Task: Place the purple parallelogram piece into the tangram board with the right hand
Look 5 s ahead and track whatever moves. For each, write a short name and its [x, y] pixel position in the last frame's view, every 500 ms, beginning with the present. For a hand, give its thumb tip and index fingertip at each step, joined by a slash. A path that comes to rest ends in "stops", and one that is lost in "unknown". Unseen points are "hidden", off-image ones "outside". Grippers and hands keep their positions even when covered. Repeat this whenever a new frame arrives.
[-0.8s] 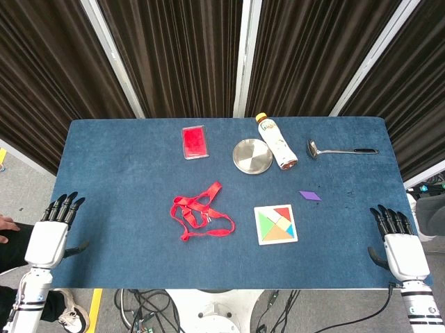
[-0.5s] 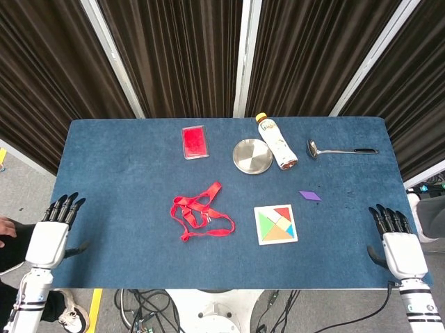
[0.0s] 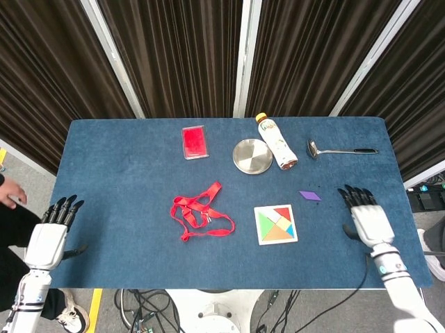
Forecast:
purple parallelogram piece: [310, 196] [310, 196] [310, 196] [310, 196] [309, 196] [305, 196] [291, 204] [274, 210] [271, 212] stops
right robot hand: [344, 226]/[339, 189] [323, 208]/[314, 175] [313, 204]/[306, 177] [311, 202]/[307, 181] [310, 201]/[308, 184] [306, 201]/[303, 185] [294, 210]/[290, 192] [275, 216]/[272, 199] [272, 217]/[270, 200] stops
human hand: [15, 207]/[26, 203] [15, 173]/[23, 169] [22, 214]/[33, 211] [17, 224]/[28, 221] [14, 225]/[25, 221] [22, 195]/[32, 191] [8, 239]/[21, 234] [8, 234]/[19, 230] [15, 209]/[26, 206] [12, 224]/[23, 221] [10, 232]/[21, 228]

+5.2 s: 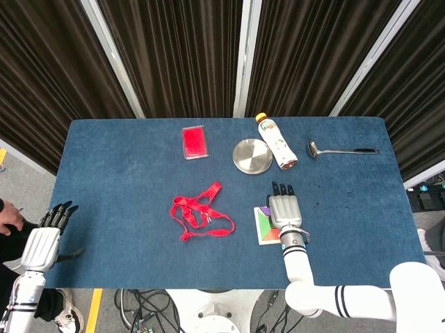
right robot hand: [270, 217]/[268, 200] [270, 218]/[268, 200] [268, 219]/[263, 187] [273, 219]/[266, 186] [275, 217]/[268, 186] [276, 216]/[269, 185] [278, 215]/[270, 187] [276, 215]/[268, 194] [276, 216]/[267, 200] [275, 216]/[267, 204] [277, 218]/[268, 207]
human hand: [9, 234]/[20, 230] [15, 203]/[26, 200] [10, 225]/[22, 221] [5, 238]/[17, 234] [13, 213]/[24, 210] [15, 211]/[26, 208] [7, 234]/[18, 231] [7, 229]/[18, 225] [7, 231]/[19, 226] [1, 257]/[15, 253] [8, 234]/[19, 230]

